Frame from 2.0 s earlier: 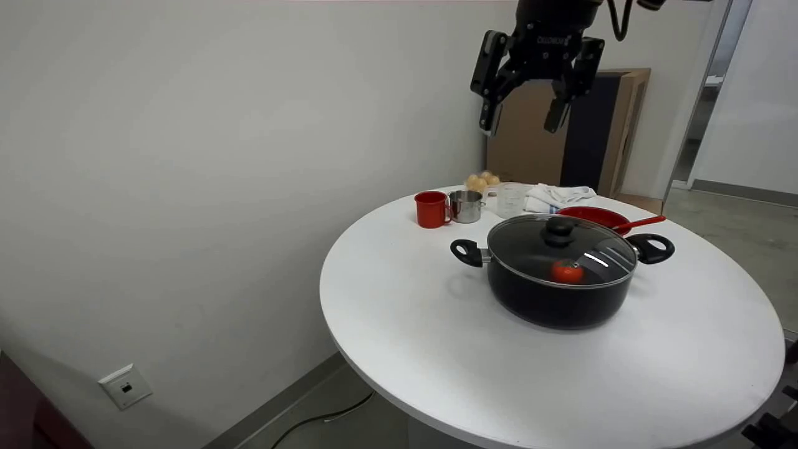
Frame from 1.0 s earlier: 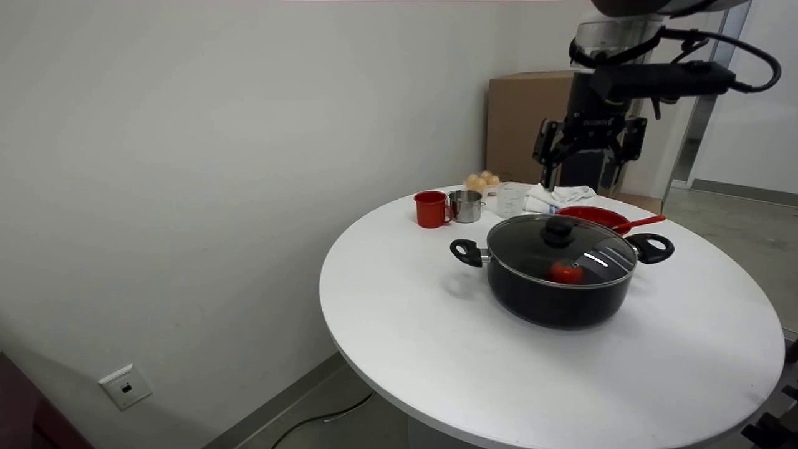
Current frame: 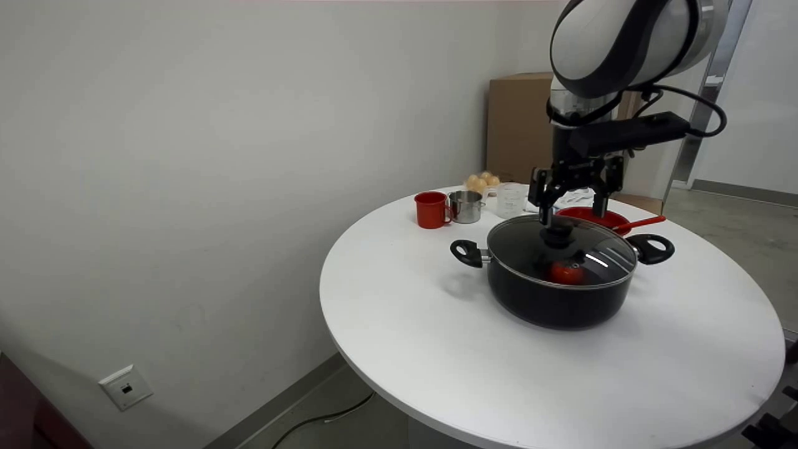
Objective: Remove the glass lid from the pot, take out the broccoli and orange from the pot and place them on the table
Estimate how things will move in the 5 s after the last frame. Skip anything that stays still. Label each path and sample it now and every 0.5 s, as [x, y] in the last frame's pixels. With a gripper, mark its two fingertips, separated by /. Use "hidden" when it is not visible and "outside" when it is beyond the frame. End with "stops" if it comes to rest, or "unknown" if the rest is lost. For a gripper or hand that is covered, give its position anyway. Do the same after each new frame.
glass lid with black knob: [561, 249] [560, 250] [559, 251] [560, 253] [561, 256] [561, 256] [561, 256] [561, 256] [557, 255] [543, 245] [511, 217]
gripper: [596, 216]/[549, 227] [579, 218]/[535, 228] [562, 225]/[539, 230] [548, 227]/[540, 229] [548, 222]/[516, 228] [569, 221]/[523, 231] [593, 216]/[546, 225] [584, 227]/[540, 238] [566, 233]/[543, 240] [555, 227]/[532, 233] [526, 187]/[502, 192]

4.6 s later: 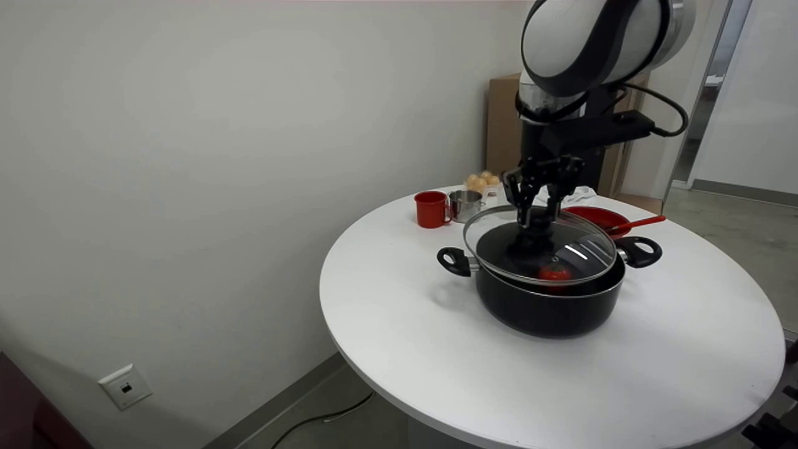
glass lid with black knob: [540, 243] [504, 211] [469, 179] [442, 187] [416, 202] [403, 219] [404, 238] [393, 248] [402, 269] [416, 294] [438, 318]
gripper: [549, 220]/[526, 226] [519, 180]/[495, 186] [481, 153]/[459, 159] [451, 154]/[433, 160] [420, 170]/[406, 176] [410, 204]/[399, 213] [408, 218]/[400, 228] [394, 223]/[391, 233] [387, 237]/[387, 247] [405, 261]/[411, 272] [426, 286]/[439, 297]

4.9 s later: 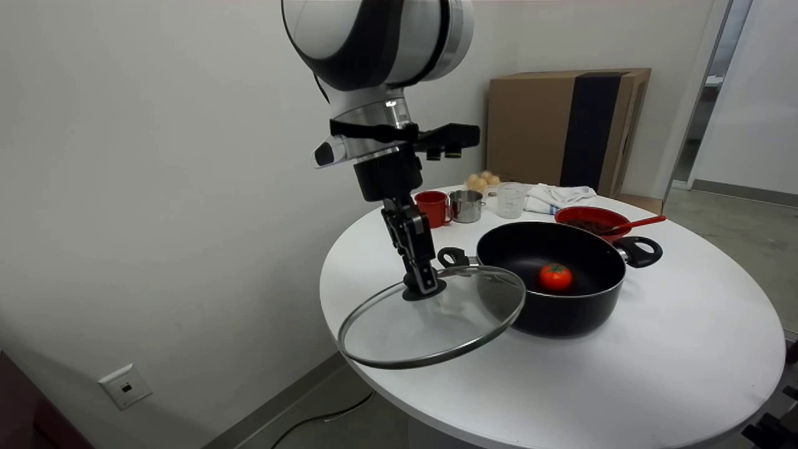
glass lid with black knob: [431, 316] [455, 323] [458, 298] [454, 272] [436, 251] [377, 226] [379, 241] [394, 255] [409, 260] [424, 265] [438, 270]
black two-handled pot: [550, 277] [550, 277] [553, 275] [557, 271] [558, 268] [559, 268] [559, 268] [559, 268] [563, 269] [568, 270] [573, 271]
red-orange toy fruit: [555, 277] [555, 277] [560, 277] [568, 276] [572, 276] [572, 276] [572, 276] [572, 276] [576, 276] [581, 277] [585, 278]
gripper: [419, 280]/[431, 291] [439, 287]/[453, 298] [449, 269]/[460, 278] [447, 248]/[453, 256] [438, 228]/[440, 236] [383, 203]/[376, 211] [388, 219]/[377, 228] [403, 234]/[392, 244] [421, 237]/[412, 247] [435, 238]/[426, 249] [442, 251]/[435, 262]

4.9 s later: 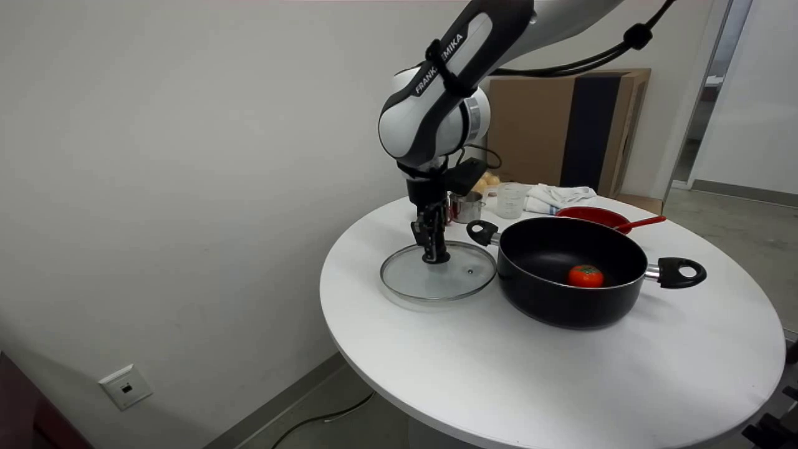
gripper: [441, 249]/[434, 261] [448, 250]/[439, 263] [443, 227]/[428, 246] [464, 174]/[448, 189] [513, 159]/[501, 174] [508, 143]/[494, 157] [524, 178]/[518, 199] [549, 237]/[552, 265] [569, 258]/[575, 288] [555, 274]/[570, 304] [546, 274]/[562, 302]

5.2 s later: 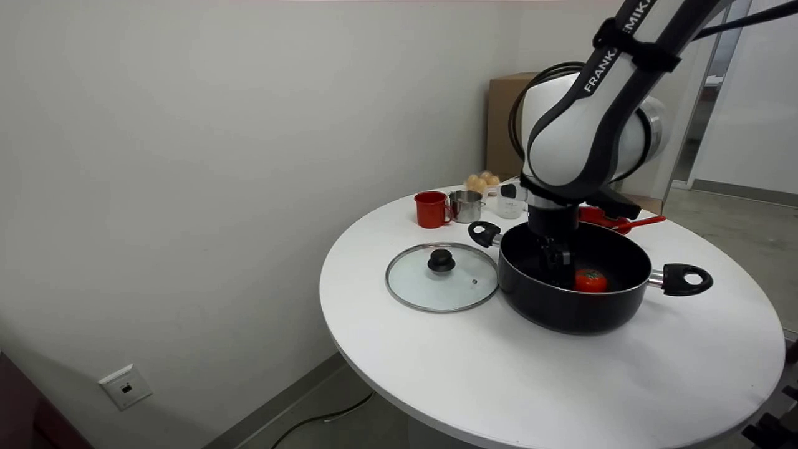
green toy broccoli: hidden hidden hidden [531, 271] [540, 226] [583, 182] [648, 199] [681, 251] [687, 268] [693, 285] [698, 299]
gripper: [545, 275]/[561, 303] [533, 293]/[546, 317] [525, 301]/[532, 314] [522, 284]/[528, 297] [529, 232]/[531, 243] [573, 187]/[572, 197] [639, 204]/[638, 214] [669, 258]/[671, 271] [683, 283]/[686, 297] [694, 301]/[696, 316] [687, 287]/[689, 316]

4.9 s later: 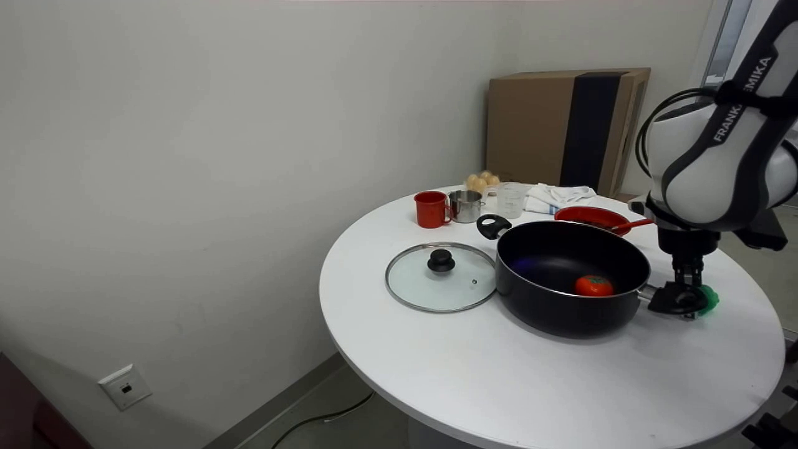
gripper: [689, 290]/[691, 317] [656, 256]/[658, 285] [644, 212]/[649, 239] [574, 201]/[575, 225] [521, 201]/[519, 221] [524, 182]/[521, 200] [519, 180]/[517, 198] [543, 213]/[543, 238] [599, 237]/[607, 265] [602, 246]/[613, 276] [593, 263]/[606, 292]

